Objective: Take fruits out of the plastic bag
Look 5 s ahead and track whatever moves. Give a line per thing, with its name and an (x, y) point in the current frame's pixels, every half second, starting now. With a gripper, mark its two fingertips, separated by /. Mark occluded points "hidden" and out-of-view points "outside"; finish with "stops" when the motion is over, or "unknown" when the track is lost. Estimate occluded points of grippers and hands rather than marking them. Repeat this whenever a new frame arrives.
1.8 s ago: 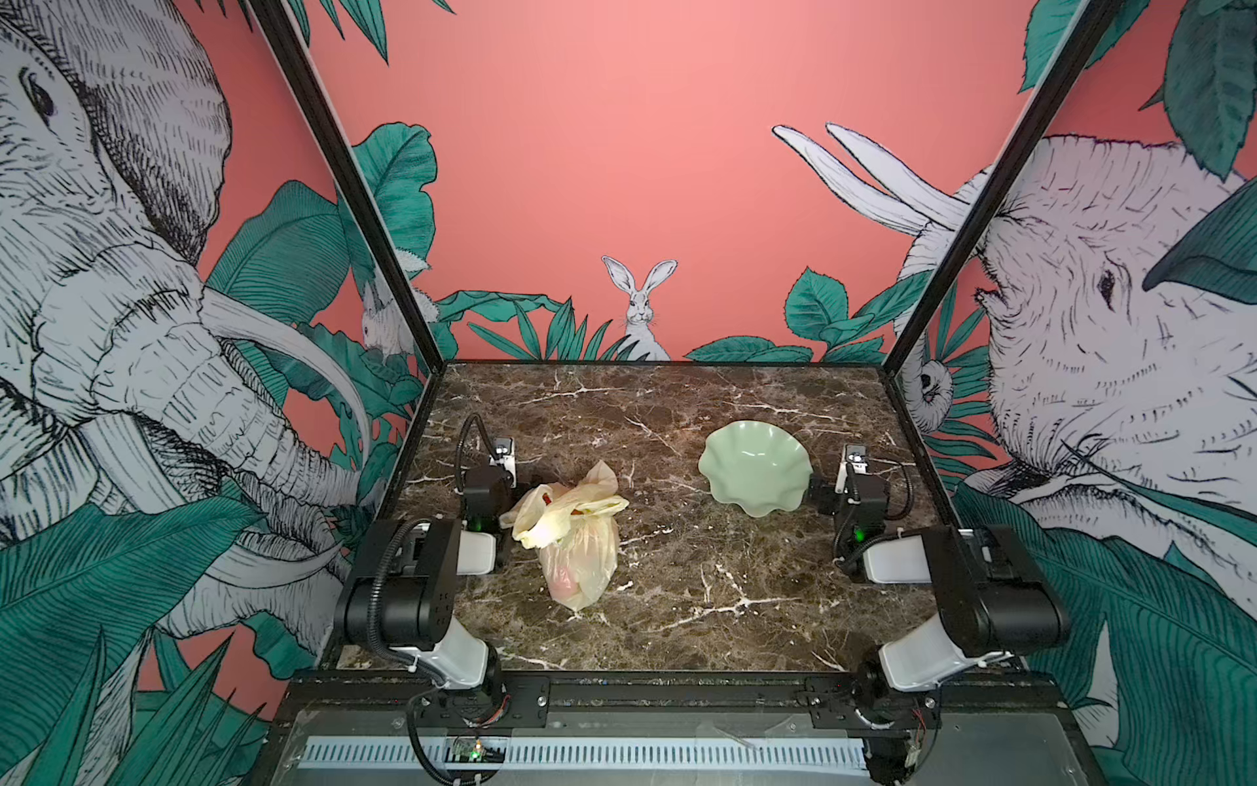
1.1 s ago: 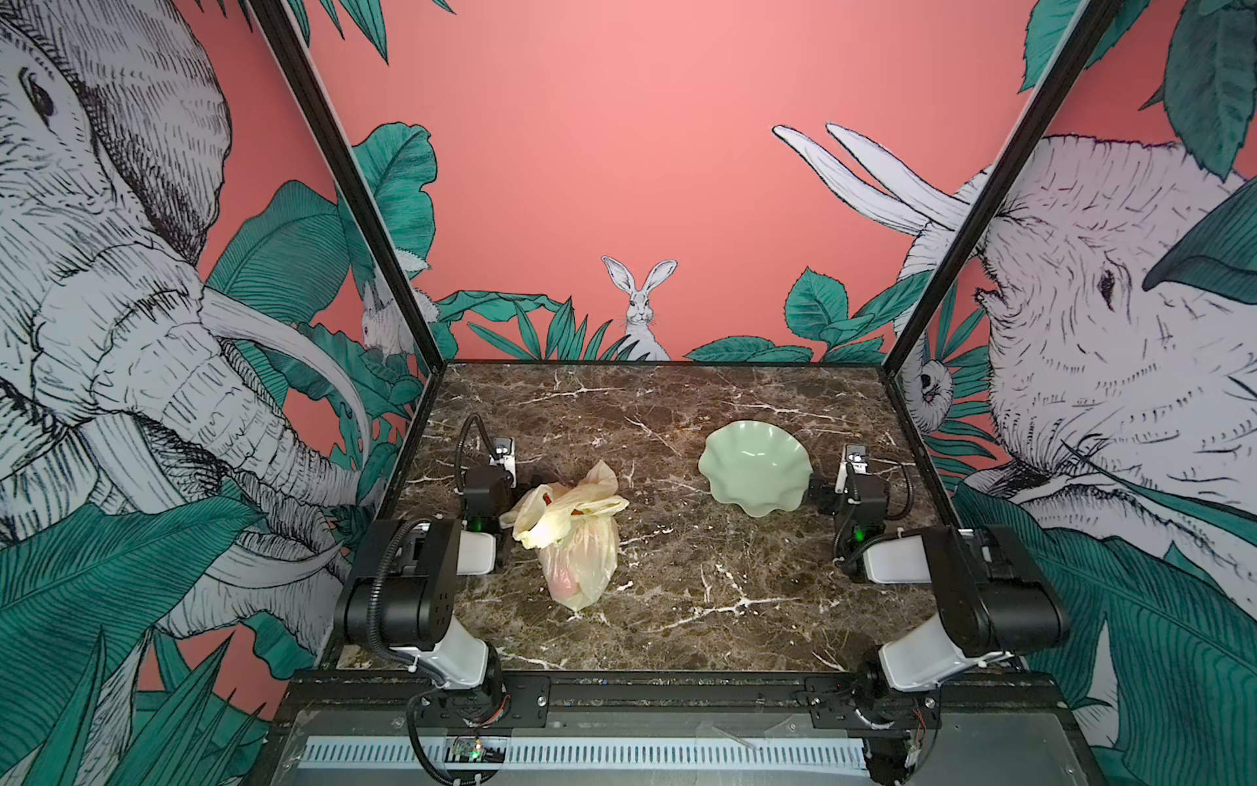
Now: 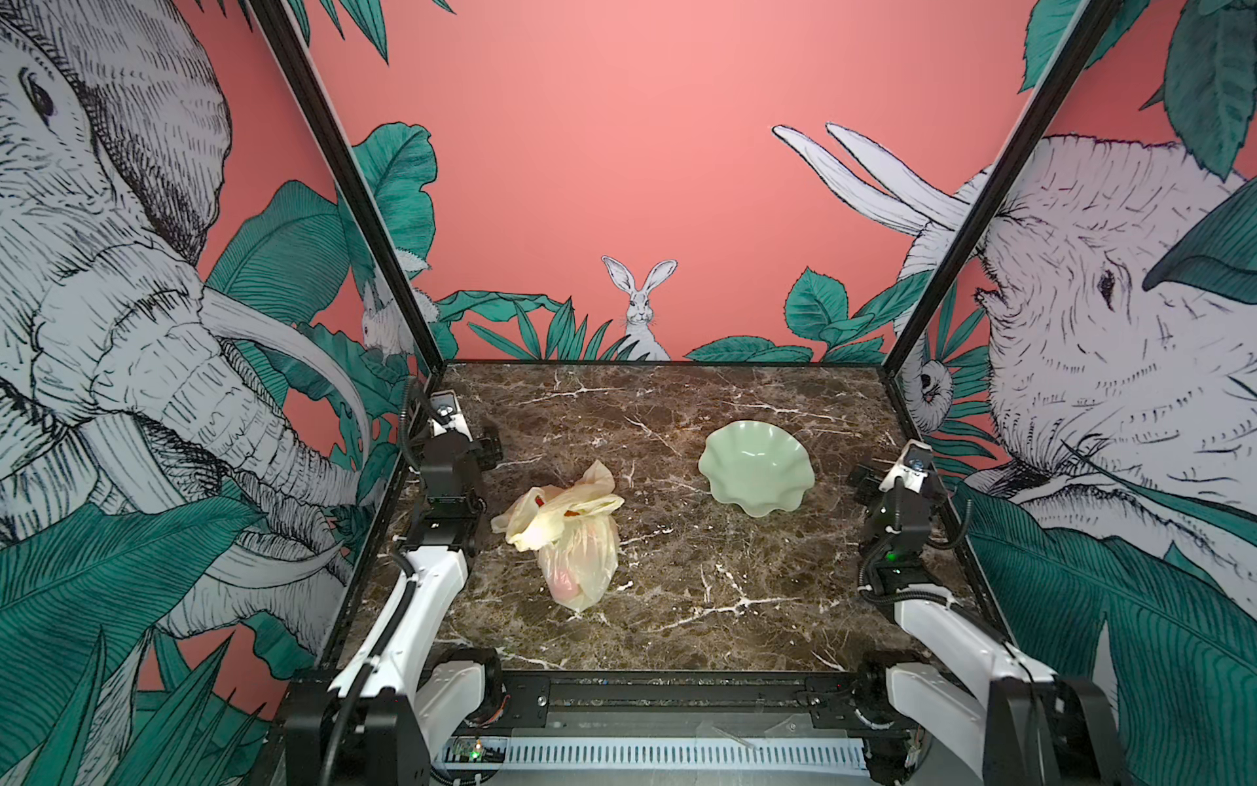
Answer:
translucent plastic bag: (570, 534) (554, 529) (553, 530) (552, 531) (550, 533) (572, 529) (615, 489) (612, 494) (609, 498) stops
left gripper: (485, 426)/(499, 450) (467, 407)/(479, 436) (454, 428)/(464, 453) (440, 450)/(450, 470) (436, 460)/(446, 479) (473, 464)/(477, 483) (526, 452)/(521, 479) (537, 431)/(536, 450) (548, 409)/(551, 421) stops
right gripper: (850, 483)/(864, 468) (766, 458)/(752, 417) (641, 490)/(641, 449) (517, 523)/(530, 481) (499, 511)/(515, 491) (550, 489)/(556, 481) (613, 448)/(617, 440) (612, 472)/(615, 464) (611, 496)/(613, 488) (613, 526)/(615, 518) (612, 543)/(613, 534)

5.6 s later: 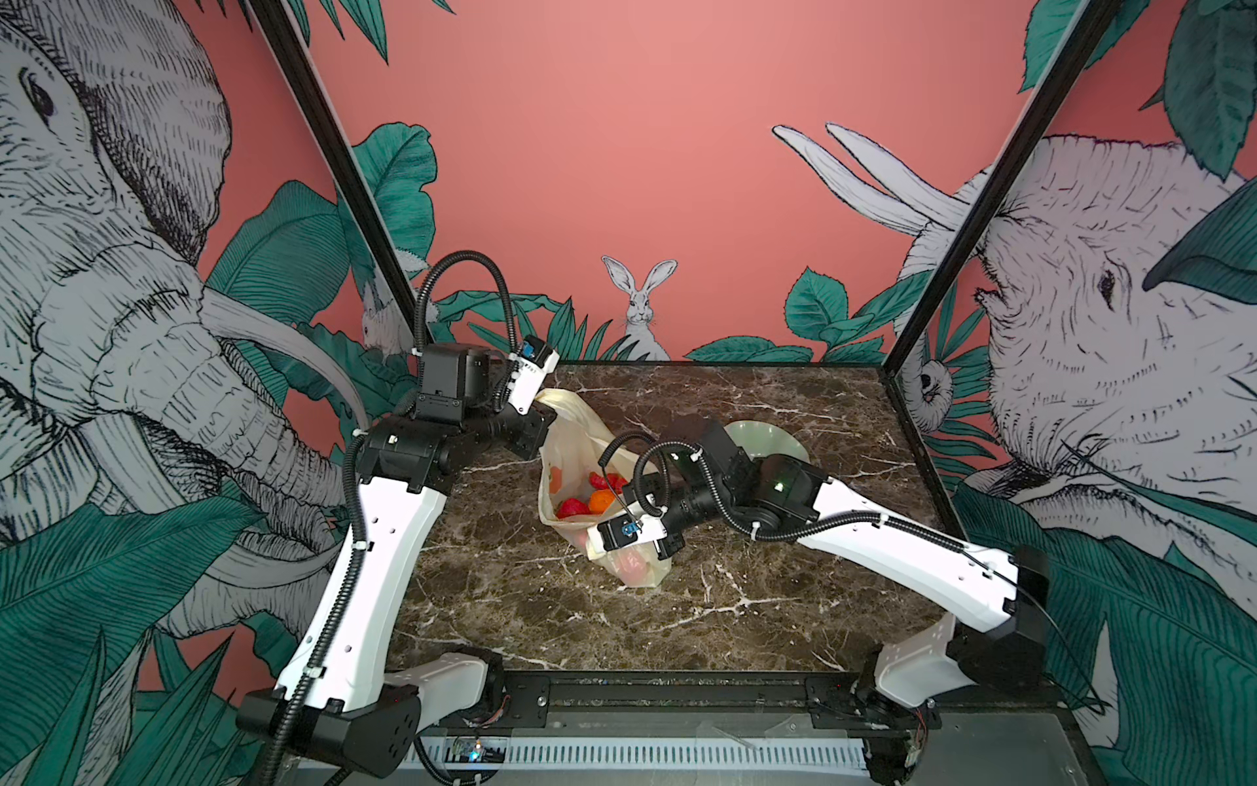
translucent plastic bag: (599, 493) (599, 491) (600, 493) (604, 496) (604, 497) (564, 438) (566, 447) (583, 469) (587, 488) stops
orange: (601, 503) (601, 503) hidden hidden hidden hidden (572, 448) (560, 472) (563, 506) hidden hidden
left gripper: (546, 405)/(550, 415) (550, 399)/(554, 409) (550, 403)/(554, 413) (549, 406)/(553, 416) (544, 405)/(548, 415) (468, 323)/(474, 333) (477, 390)/(482, 400) (490, 420)/(494, 430) (505, 453)/(511, 461) (512, 457)/(518, 465) (516, 454)/(522, 462)
right gripper: (605, 548)/(605, 538) (599, 556)/(599, 546) (595, 547)/(595, 537) (588, 529)/(588, 519) (592, 510)/(592, 500) (621, 400)/(623, 390) (647, 476)/(649, 466) (705, 513)/(706, 504) (609, 512)/(610, 493) (570, 505)/(572, 484) (550, 498)/(554, 477)

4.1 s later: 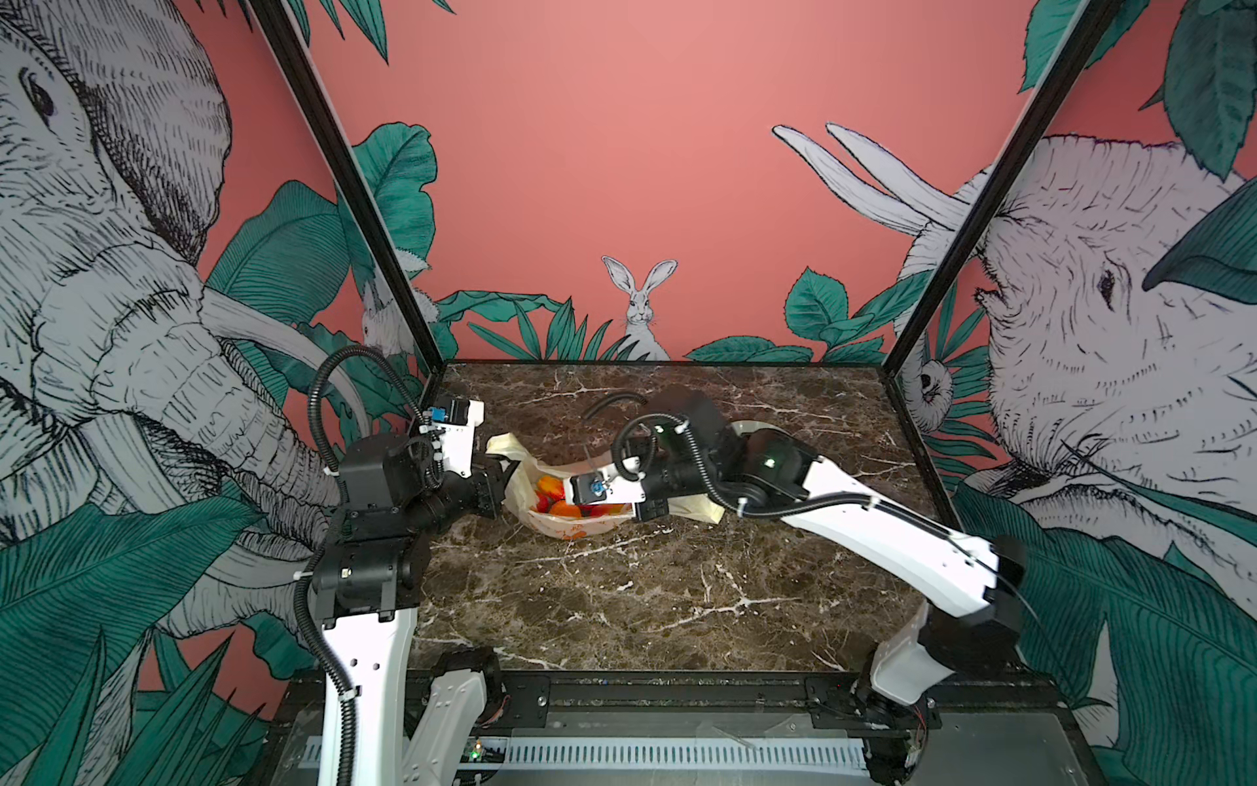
translucent plastic bag: (587, 491) (583, 490) (579, 488) (585, 494) (598, 505) (605, 512) stops
orange: (564, 513) hidden hidden hidden hidden (588, 513) (597, 514) (599, 522) stops
left gripper: (509, 460)/(515, 468) (513, 457)/(519, 464) (517, 453)/(523, 461) (519, 456)/(524, 464) (520, 464)/(524, 472) (516, 481)/(519, 489) (508, 510)/(510, 520) (515, 523)/(517, 537) (521, 535)/(523, 551) stops
right gripper: (585, 511)/(585, 489) (566, 504)/(568, 483) (546, 496)/(551, 476) (547, 511)/(553, 491) (562, 542)/(568, 521) (571, 552)/(577, 530) (572, 536)/(578, 512) (566, 514)/(570, 488) (562, 500)/(565, 472) (564, 512)/(570, 484) (566, 523)/(573, 495)

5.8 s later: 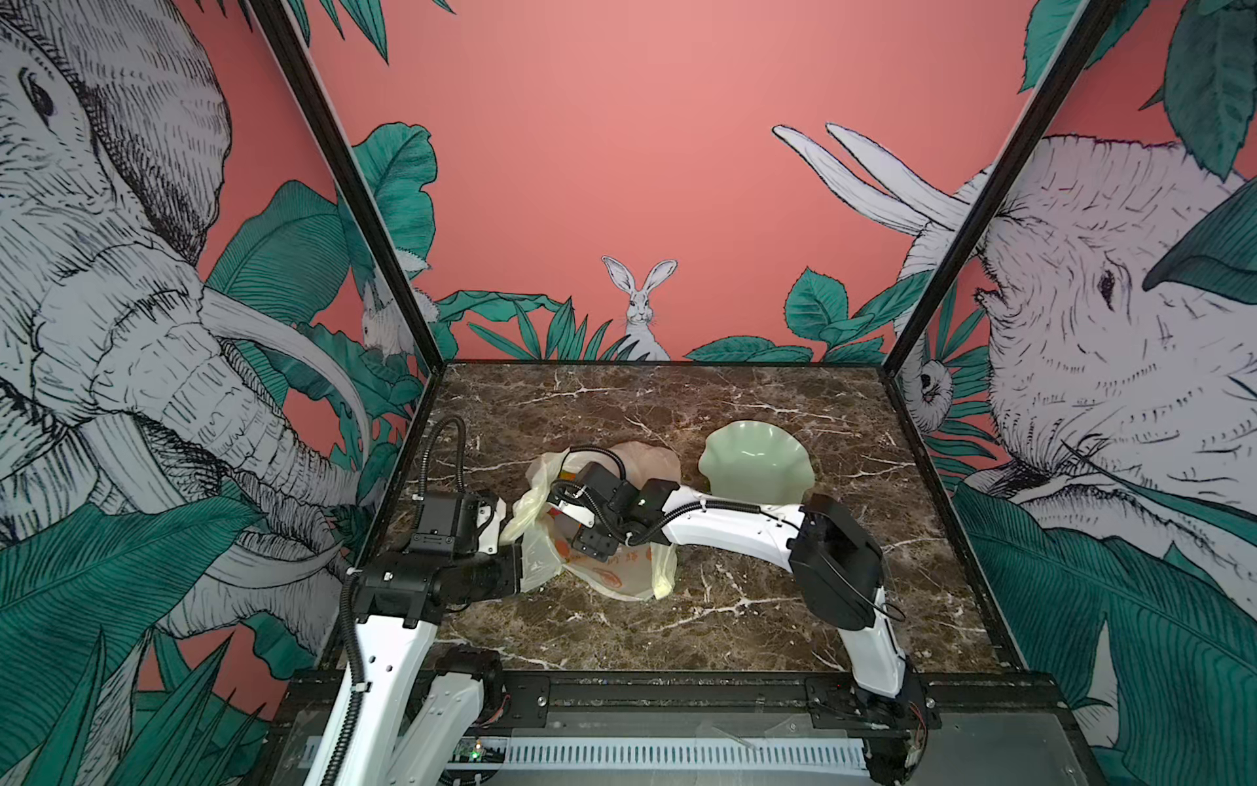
translucent plastic bag: (601, 519) (599, 518) (597, 517) (597, 517) (598, 514) (599, 511) (611, 511) (630, 514) (640, 527) stops
orange: hidden hidden hidden hidden (585, 527) (579, 529) (605, 493) (654, 432) (643, 408) (627, 377) (697, 403)
left gripper: (519, 548)/(521, 562) (517, 548)/(519, 562) (517, 548)/(519, 562) (518, 545)/(520, 559) (519, 542)/(521, 556) (521, 539)/(523, 553) (523, 538)/(525, 552) (524, 538)/(526, 552) (524, 536)/(526, 550) (526, 517)/(528, 529) (544, 512)/(546, 523)
right gripper: (566, 538)/(570, 509) (562, 537)/(567, 508) (560, 536)/(566, 507) (561, 536)/(567, 507) (569, 538)/(576, 508) (570, 541)/(577, 510) (596, 505)/(606, 474) (643, 442)/(660, 413) (632, 414)/(652, 391) (616, 382)/(637, 361) (685, 406)/(705, 387)

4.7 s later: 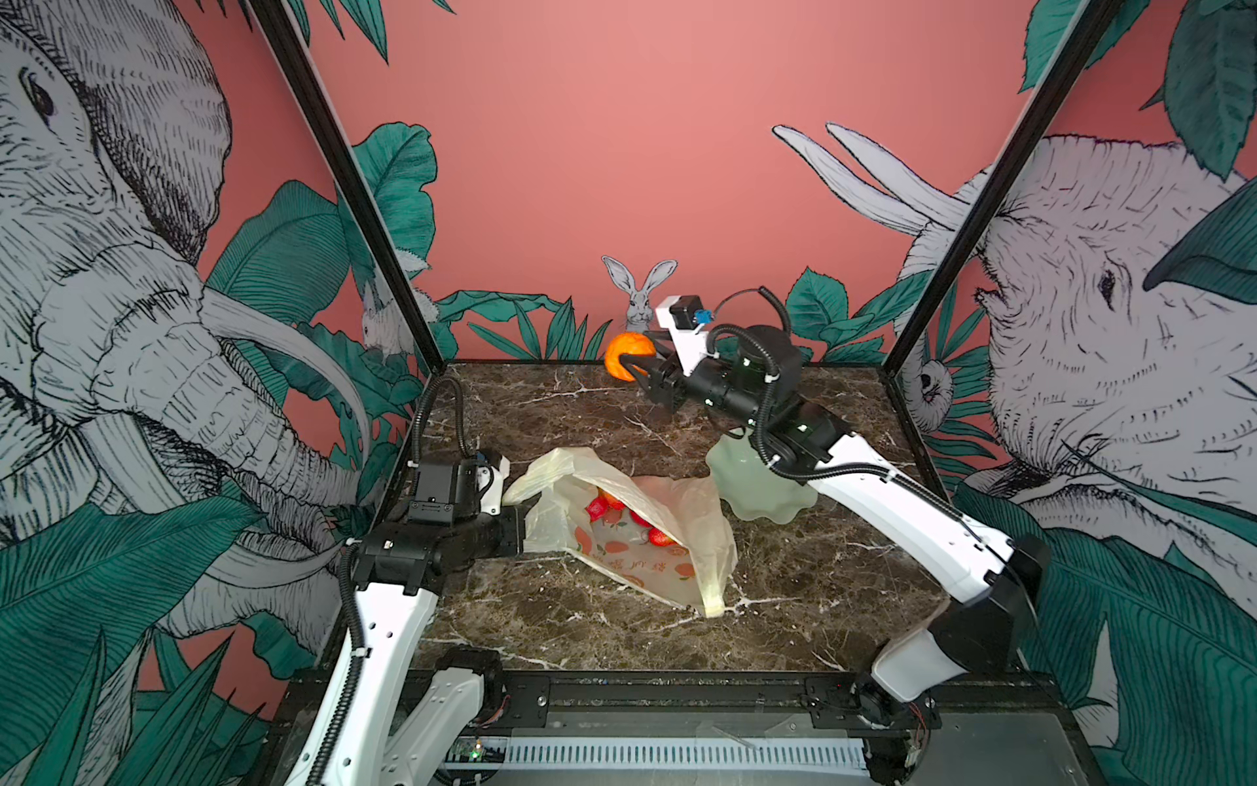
translucent plastic bag: (638, 525) (646, 531) (642, 552) stops
orange: (631, 356) (740, 434) (740, 462) hidden (760, 460) (760, 460) hidden hidden hidden (760, 460) (760, 460)
left gripper: (526, 505)/(528, 517) (556, 517)/(558, 527) (542, 552)/(544, 564) (526, 570)/(528, 582) stops
right gripper: (619, 362)/(640, 340) (729, 436)/(748, 419) (729, 464)/(750, 448) (731, 472)/(758, 452) (734, 449)/(761, 429) (709, 430)/(735, 410) (614, 470)/(638, 452) (578, 514)/(598, 494) (561, 555)/(577, 532) (547, 583)/(559, 558) (556, 546)/(571, 520)

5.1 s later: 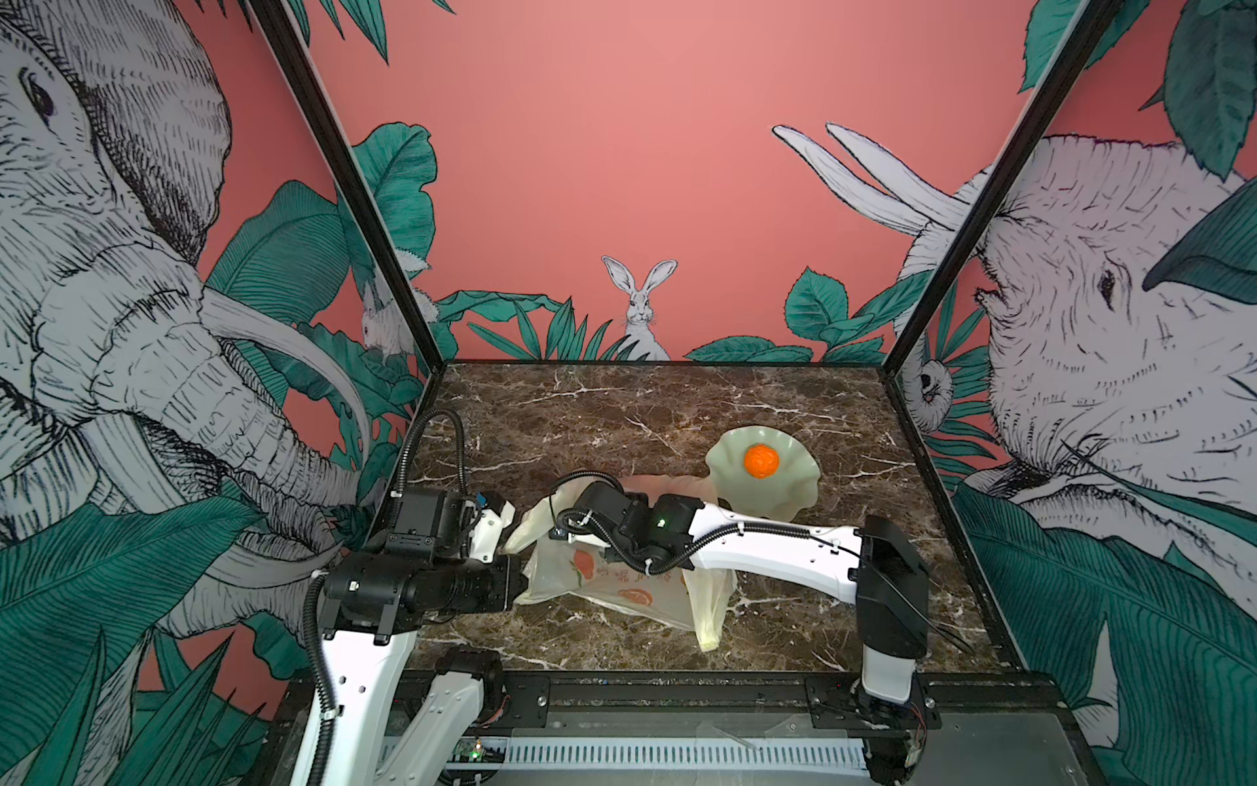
translucent plastic bag: (632, 550) (621, 533) (631, 533) (632, 523) (626, 502) (621, 502) (617, 503) (617, 503) (617, 502) (616, 509) (615, 519)
left gripper: (526, 578)/(528, 589) (529, 575)/(531, 587) (542, 570)/(544, 582) (550, 566)/(552, 578) (556, 569)/(558, 581) (562, 577)/(562, 589) stops
right gripper: (558, 538)/(573, 513) (578, 509)/(596, 487) (585, 511)/(603, 487) (597, 499)/(617, 477) (612, 488)/(632, 464) (618, 488)/(637, 463) (623, 487)/(641, 462) (622, 487)/(640, 462) (614, 486)/(631, 461) (607, 504)/(622, 479) (605, 527)/(617, 503)

